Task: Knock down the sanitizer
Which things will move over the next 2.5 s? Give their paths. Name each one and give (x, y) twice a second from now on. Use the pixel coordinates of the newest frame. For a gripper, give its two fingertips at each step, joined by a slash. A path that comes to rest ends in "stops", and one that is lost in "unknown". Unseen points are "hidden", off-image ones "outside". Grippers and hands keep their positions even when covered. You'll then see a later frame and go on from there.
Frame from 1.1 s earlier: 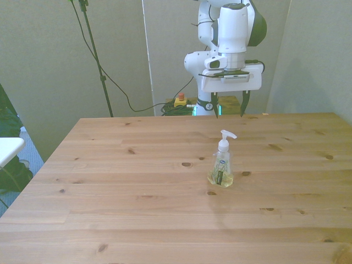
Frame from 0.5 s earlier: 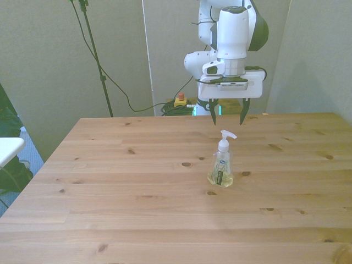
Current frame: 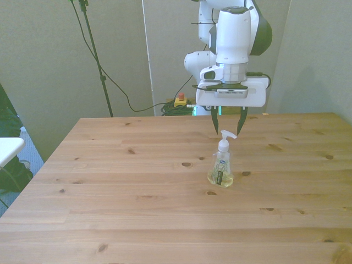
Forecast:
clear sanitizer pump bottle: (222, 164) (222, 164) (223, 171) (234, 211) stops
robot gripper: (218, 135)/(237, 136) (219, 148)/(230, 148) (212, 162)/(215, 162) (215, 167)/(216, 167) (214, 155)/(221, 156) (215, 140)/(233, 141)

